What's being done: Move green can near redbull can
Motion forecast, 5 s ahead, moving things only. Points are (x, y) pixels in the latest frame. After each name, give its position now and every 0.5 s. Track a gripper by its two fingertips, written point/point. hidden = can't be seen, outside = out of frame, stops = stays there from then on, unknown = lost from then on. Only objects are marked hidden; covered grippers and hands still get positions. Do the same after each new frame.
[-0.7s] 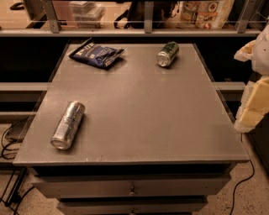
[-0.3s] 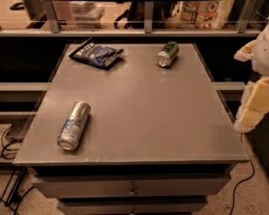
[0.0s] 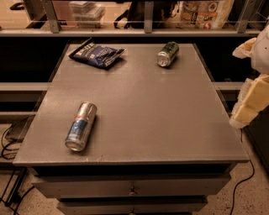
blue and silver Red Bull can: (81, 126) (94, 128) (108, 129) (113, 129) (117, 129) (108, 129) (100, 128) (95, 128) stops
robot gripper with yellow fingers: (234, 124)/(234, 54) (218, 110)/(227, 47) (199, 96)/(214, 41) (194, 90)/(211, 39) (189, 85)/(207, 37) (179, 78)/(200, 37) (168, 71)/(194, 37) (160, 68)/(185, 38) (154, 65)/(178, 39) (154, 62)/(177, 38) (157, 61)/(179, 40)

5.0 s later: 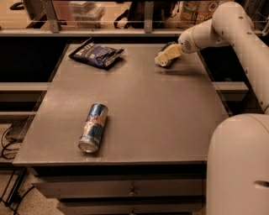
green can: (168, 54) (167, 54) (166, 52) (166, 48) (166, 45) (168, 51) (165, 60) (154, 71) (136, 91) (129, 103) (125, 109)
robot gripper with yellow fingers: (157, 61)/(179, 40) (158, 62)/(176, 44) (159, 63)/(174, 45) (160, 61)/(174, 42) (164, 60)/(175, 35) (170, 67)/(175, 36) (170, 77)/(171, 43) (161, 87)/(160, 52) (144, 108)/(140, 70) (135, 121)/(136, 85) (130, 128)/(134, 94)

